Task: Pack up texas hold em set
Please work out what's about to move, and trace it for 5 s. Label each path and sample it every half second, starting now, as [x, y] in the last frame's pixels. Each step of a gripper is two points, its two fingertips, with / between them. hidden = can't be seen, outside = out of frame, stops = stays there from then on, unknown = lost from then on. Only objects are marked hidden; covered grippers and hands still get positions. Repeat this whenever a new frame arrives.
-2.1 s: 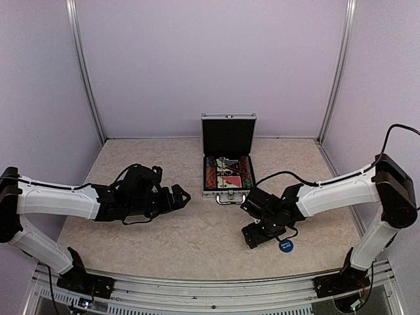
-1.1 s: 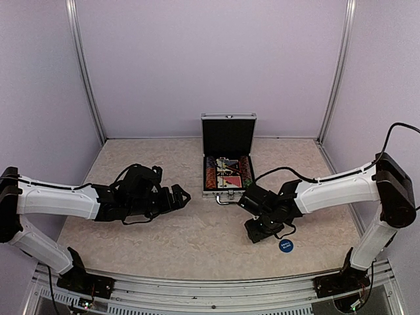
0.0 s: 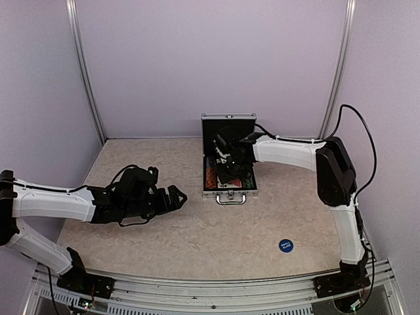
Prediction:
blue small blind button: [286, 245] [286, 245] [286, 245] [286, 245] [286, 245] [286, 245] hidden hidden hidden [236, 182] [236, 183]
robot's right gripper: [220, 178]/[232, 174] [216, 181]/[229, 176] [224, 183]/[241, 176] [263, 217]/[289, 211] [274, 243]/[300, 238] [276, 246]/[296, 243] [277, 246]/[290, 244] [254, 218]/[268, 215] [236, 175]/[249, 173] [230, 179]/[242, 177] [229, 180]/[244, 177]

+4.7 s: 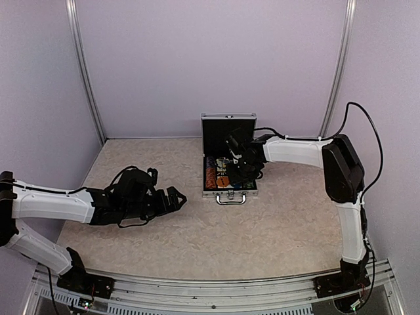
aluminium poker case: [229, 157] [229, 157] [229, 157] [229, 158] [229, 162] [227, 171] [225, 174] stops
robot's left gripper: [165, 207]/[185, 198] [165, 174]/[186, 163] [177, 134]/[191, 121] [197, 110]/[201, 97] [208, 129]/[208, 117] [210, 141]/[210, 129] [204, 148]/[204, 135] [202, 159]/[203, 146] [197, 168]/[201, 153] [194, 183]/[203, 168] [196, 189]/[206, 173]
robot's right gripper: [230, 180]/[242, 177] [229, 179]/[247, 175] [244, 189]/[265, 185] [246, 193]/[263, 193] [253, 185]/[263, 188] [248, 181]/[252, 186] [252, 182]/[256, 187] [253, 180]/[258, 186] [224, 189]/[233, 192] [221, 189]/[231, 191] [220, 189]/[231, 192]

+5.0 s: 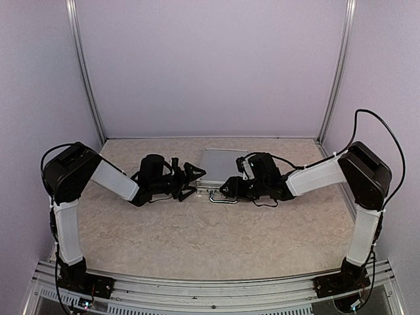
robot's left gripper: [196, 188]/[205, 172] [197, 189]/[206, 173] [197, 189]/[206, 172] [198, 186]/[206, 169] [199, 183]/[208, 167] [199, 183]/[208, 167] [199, 184]/[208, 168] [199, 185]/[208, 168] [201, 191]/[210, 174] [197, 201]/[206, 185] [201, 198]/[210, 183]

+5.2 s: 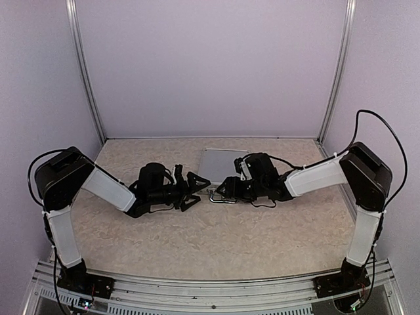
robot's left gripper: [200, 198]/[210, 183] [196, 179]/[204, 163] [214, 156]/[223, 142] [221, 171]/[231, 159] [221, 170]/[231, 159] [221, 170]/[231, 159] [221, 170]/[230, 159] [220, 171]/[229, 160] [219, 179]/[227, 167] [218, 180]/[226, 168] [216, 182]/[223, 171]
robot's right gripper: [217, 191]/[228, 194] [214, 196]/[227, 199] [213, 196]/[226, 199] [213, 196]/[226, 200] [213, 188]/[227, 193] [215, 195]/[229, 199] [212, 194]/[226, 198] [213, 192]/[226, 199] [215, 191]/[227, 199] [217, 186]/[227, 195] [218, 181]/[228, 190]

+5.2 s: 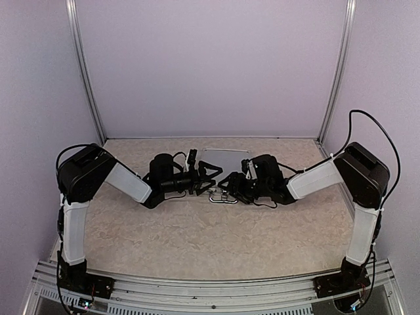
robot's right gripper: [218, 184]/[229, 192] [212, 188]/[226, 195] [216, 192]/[230, 198] [211, 192]/[226, 198] [212, 190]/[225, 198] [213, 188]/[224, 196] [213, 187]/[225, 194] [214, 181]/[226, 188] [215, 186]/[229, 192] [213, 192]/[227, 198] [213, 193]/[226, 199]

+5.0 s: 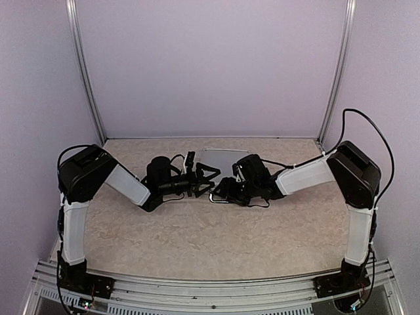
robot's left gripper: [214, 184]/[220, 172] [213, 187]/[218, 174] [213, 188]/[218, 175] [212, 189]/[218, 176] [211, 191]/[217, 178] [208, 191]/[214, 178] [206, 190]/[215, 178] [207, 195]/[218, 184] [204, 199]/[216, 188] [207, 197]/[218, 185] [208, 197]/[218, 185]
robot's right gripper: [213, 193]/[226, 198] [217, 194]/[225, 199] [221, 195]/[225, 199] [223, 198]/[224, 198] [221, 196]/[221, 196] [216, 193]/[224, 193] [233, 199]/[240, 195] [226, 196]/[232, 192] [224, 198]/[230, 195] [221, 195]/[227, 191] [221, 200]/[227, 198]

